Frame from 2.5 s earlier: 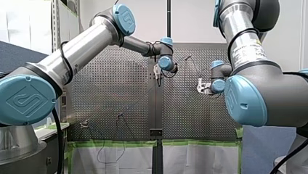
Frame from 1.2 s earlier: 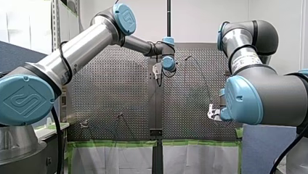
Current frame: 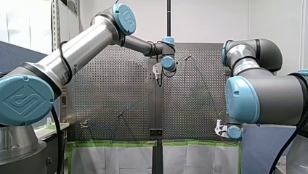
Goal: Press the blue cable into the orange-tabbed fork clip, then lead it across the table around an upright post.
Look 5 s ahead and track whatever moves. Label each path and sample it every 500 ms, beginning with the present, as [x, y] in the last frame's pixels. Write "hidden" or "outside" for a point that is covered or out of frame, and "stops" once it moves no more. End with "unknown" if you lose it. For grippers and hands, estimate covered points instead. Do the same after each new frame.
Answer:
robot's left gripper: [173, 68] [173, 68] [170, 69] [168, 71] [168, 72] [169, 72] [171, 72] [172, 66] [175, 53] [181, 56] [185, 46]

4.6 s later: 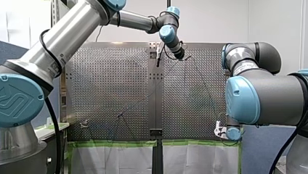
robot's left gripper: [182, 56] [185, 44] [185, 41] [186, 45] [185, 45] [181, 46] [178, 47] [178, 47] stops

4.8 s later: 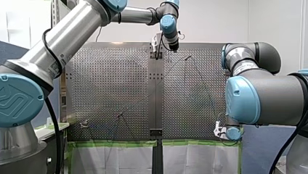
robot's left gripper: [175, 47] [175, 48] [175, 48] [175, 47] [175, 38] [174, 28] [169, 17] [163, 10] [164, 18] [163, 26] [162, 35]

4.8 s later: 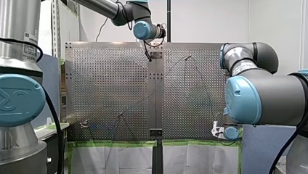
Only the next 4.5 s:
robot's left gripper: [162, 31] [160, 40] [159, 55] [156, 66] [150, 78] [143, 86] [137, 99] [139, 97] stops

